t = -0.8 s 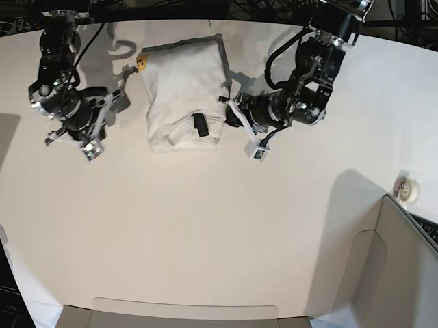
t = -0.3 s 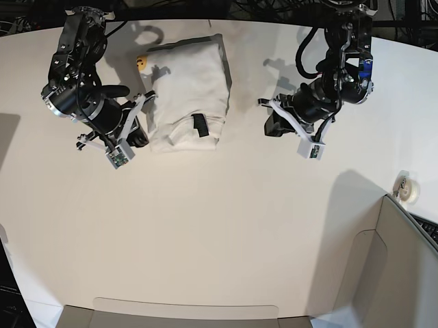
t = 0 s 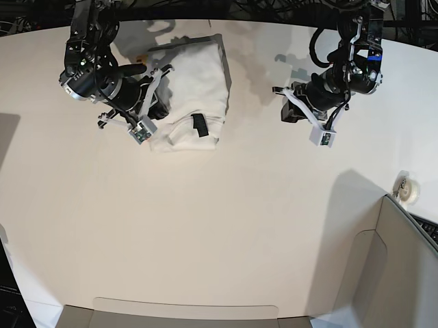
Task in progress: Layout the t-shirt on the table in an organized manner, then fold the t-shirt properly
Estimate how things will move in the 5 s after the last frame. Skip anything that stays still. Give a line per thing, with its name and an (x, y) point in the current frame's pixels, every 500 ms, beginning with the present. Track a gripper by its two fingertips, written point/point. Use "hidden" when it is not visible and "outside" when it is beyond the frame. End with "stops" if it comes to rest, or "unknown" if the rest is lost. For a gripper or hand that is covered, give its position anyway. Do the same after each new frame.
folded white t-shirt: (185, 95) (188, 100) (94, 105) (25, 103) (27, 115) stops
robot's left gripper: (283, 117)/(283, 117) (281, 114)/(280, 114) (280, 110)/(280, 110) (281, 111)/(280, 111) (276, 111)/(276, 111) (276, 111)/(276, 111) (275, 115)/(275, 115) (280, 109)/(280, 109) (277, 83)/(277, 83) (278, 27)/(278, 27) outside
robot's right gripper: (163, 110)/(162, 111) (174, 103)/(174, 104) (80, 108)/(79, 108) (11, 100)/(11, 101) (14, 122)/(14, 123) outside (17, 161)/(16, 162) (67, 107)/(67, 107) (82, 59)/(82, 59) (87, 3)/(86, 3) outside

